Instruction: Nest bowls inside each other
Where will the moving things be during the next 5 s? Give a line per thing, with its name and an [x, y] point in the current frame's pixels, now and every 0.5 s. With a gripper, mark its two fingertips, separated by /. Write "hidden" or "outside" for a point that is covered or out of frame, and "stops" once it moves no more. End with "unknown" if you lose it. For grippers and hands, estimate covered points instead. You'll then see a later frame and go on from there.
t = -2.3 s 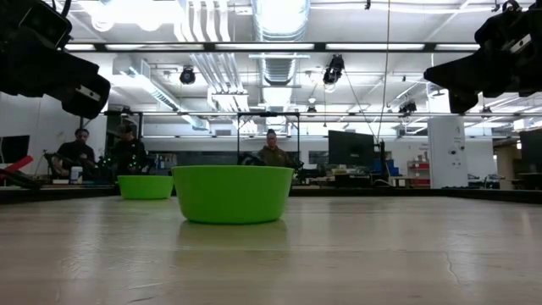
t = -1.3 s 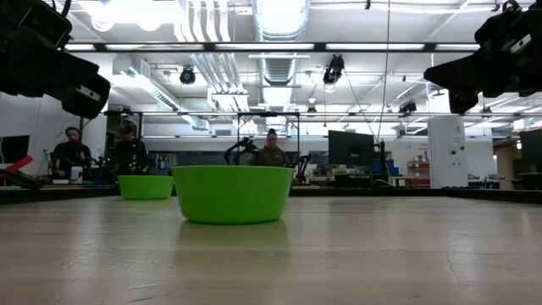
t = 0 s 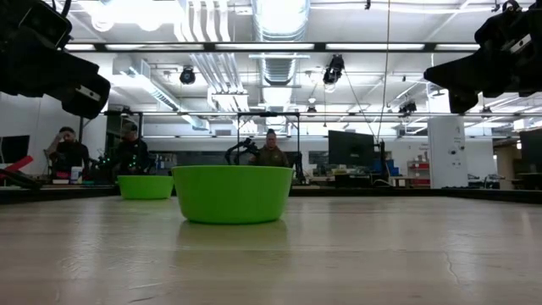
left gripper: [108, 84]/[106, 85] [108, 84]/[106, 85] [108, 69]/[105, 71] [110, 53]/[107, 55] [117, 31]/[114, 32] [112, 9]/[110, 10] [116, 2]/[113, 3] [135, 7]/[132, 8] [154, 12]/[151, 14] [166, 28]/[163, 29] [168, 64]/[165, 64]

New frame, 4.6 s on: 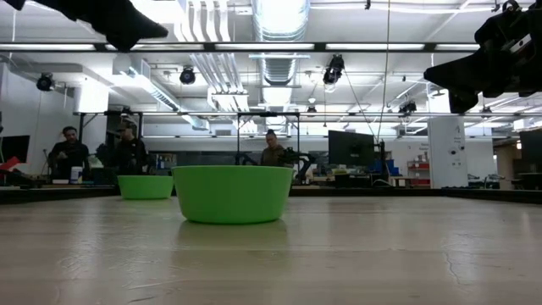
left gripper: [168, 33]/[165, 34] [168, 71]/[165, 72] [163, 85]/[161, 86] [157, 105]/[154, 106] [149, 131]/[146, 131] [151, 148]/[143, 147] [152, 165]/[141, 163] [154, 168]/[135, 166] [157, 174]/[140, 172] [159, 182]/[143, 180] [158, 189]/[146, 186]

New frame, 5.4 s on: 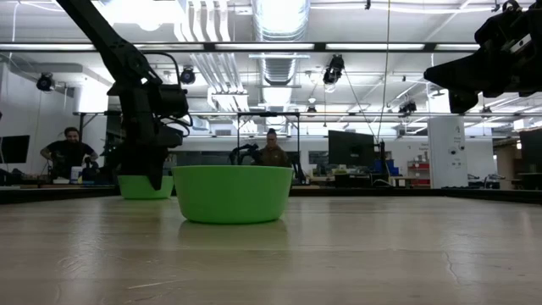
green bowl: [146, 187] [145, 187] [146, 182] [148, 168] [149, 150] [150, 132] [151, 116] [149, 102] [144, 89] [118, 87] [88, 78]
left gripper: [158, 190]/[150, 187] [157, 189]/[153, 187] [160, 180]/[157, 178] [162, 163]/[159, 161] [161, 143]/[159, 141] [161, 123]/[159, 122] [159, 105]/[158, 103] [153, 89]/[152, 87] [144, 76]/[144, 74] [113, 72]/[115, 69] [80, 60]/[83, 58]

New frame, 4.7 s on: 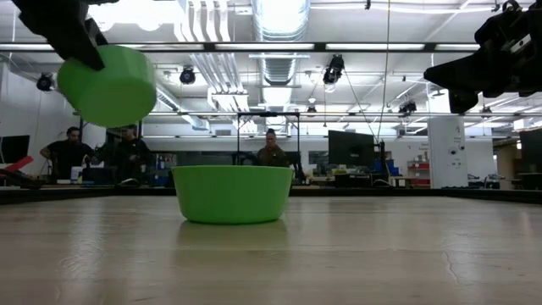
green bowl: [108, 86] [76, 74] [44, 72] [13, 73] hidden hidden hidden hidden hidden hidden hidden
left gripper: [100, 69]/[102, 67] [66, 53]/[70, 51] [23, 49]/[29, 48] outside outside outside outside outside outside outside outside

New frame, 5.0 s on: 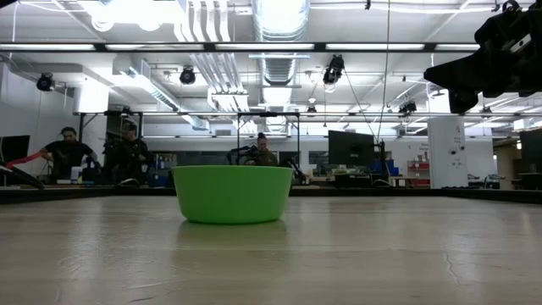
left gripper: outside outside outside outside outside outside outside outside [144, 64]/[139, 80] [156, 73]/[149, 86] [164, 68]/[156, 83]

